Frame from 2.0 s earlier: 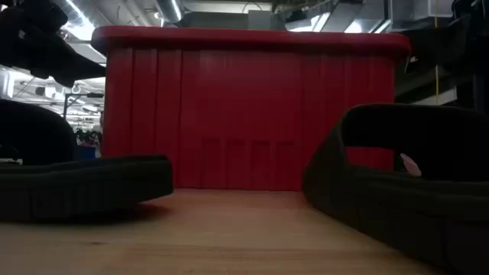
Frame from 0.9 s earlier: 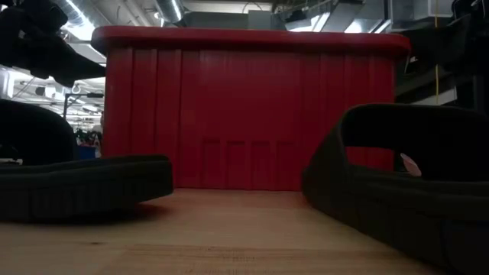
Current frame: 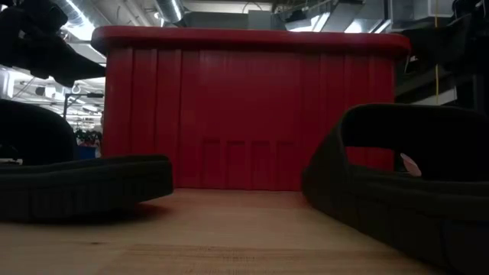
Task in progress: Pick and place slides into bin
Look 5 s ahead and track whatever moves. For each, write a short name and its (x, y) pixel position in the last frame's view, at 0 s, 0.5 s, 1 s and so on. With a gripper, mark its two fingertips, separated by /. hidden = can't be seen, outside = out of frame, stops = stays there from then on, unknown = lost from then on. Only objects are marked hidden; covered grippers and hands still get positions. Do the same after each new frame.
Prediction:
left gripper: (109, 73)/(71, 86) (109, 73)/(71, 86) (109, 73)/(71, 86) (106, 59)/(69, 88) (108, 60)/(76, 83) (112, 63)/(104, 64) (96, 43)/(89, 40) (84, 27)/(76, 21) outside outside outside
right gripper: (390, 35)/(391, 86) (392, 34)/(392, 86) (403, 11)/(399, 70) (401, 16)/(399, 75) (399, 19)/(399, 76) (397, 23)/(401, 78) (400, 12)/(404, 65) (404, 2)/(407, 47) (411, 0)/(414, 17) outside outside

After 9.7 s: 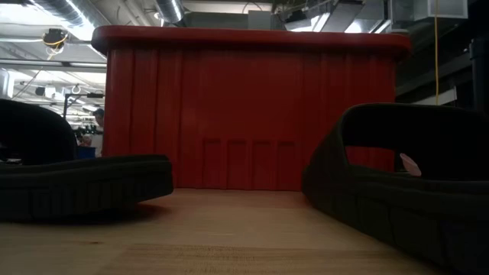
pink slide sandal: (447, 166) (446, 165) (444, 165) (445, 144) (450, 93) (454, 42) (457, 11) hidden hidden hidden hidden

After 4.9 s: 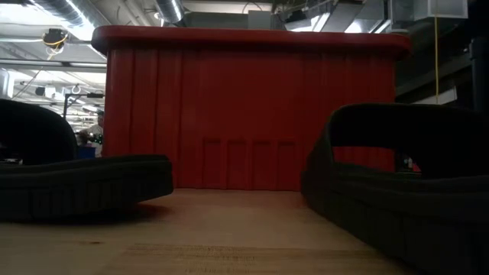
pink slide sandal: hidden hidden hidden (310, 3) (302, 3) (294, 3) (286, 2) (273, 4) (268, 4) stops

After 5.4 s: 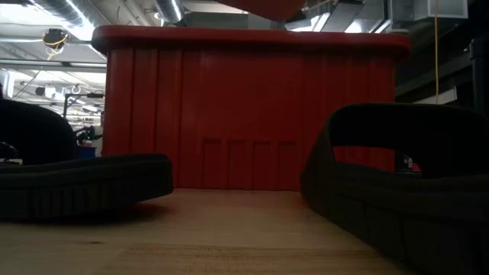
pink slide sandal: (266, 3) (253, 4) (241, 13) hidden hidden hidden hidden hidden hidden hidden hidden
left gripper: outside outside (223, 2)/(206, 9) (229, 21)/(210, 29) (233, 44)/(214, 53) (231, 66)/(213, 73) (229, 84)/(211, 90) (224, 100)/(206, 105) (220, 116)/(203, 120) (218, 126)/(201, 130) (217, 130)/(200, 134)

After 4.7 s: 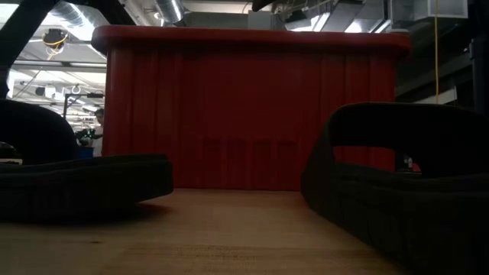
left gripper: (217, 128)/(200, 132) (216, 131)/(199, 135) (216, 133)/(199, 137) (215, 134)/(199, 137) (215, 134)/(197, 137) (215, 134)/(195, 137) (217, 133)/(192, 137) (220, 133)/(188, 137) (223, 132)/(185, 137) (223, 126)/(185, 132) (226, 103)/(188, 109)
right gripper: (253, 0)/(254, 11) (253, 0)/(253, 11) (252, 0)/(253, 11) (251, 0)/(252, 11) (250, 0)/(251, 10) (249, 0)/(250, 10) (247, 0)/(248, 9) (245, 0)/(246, 8) stops

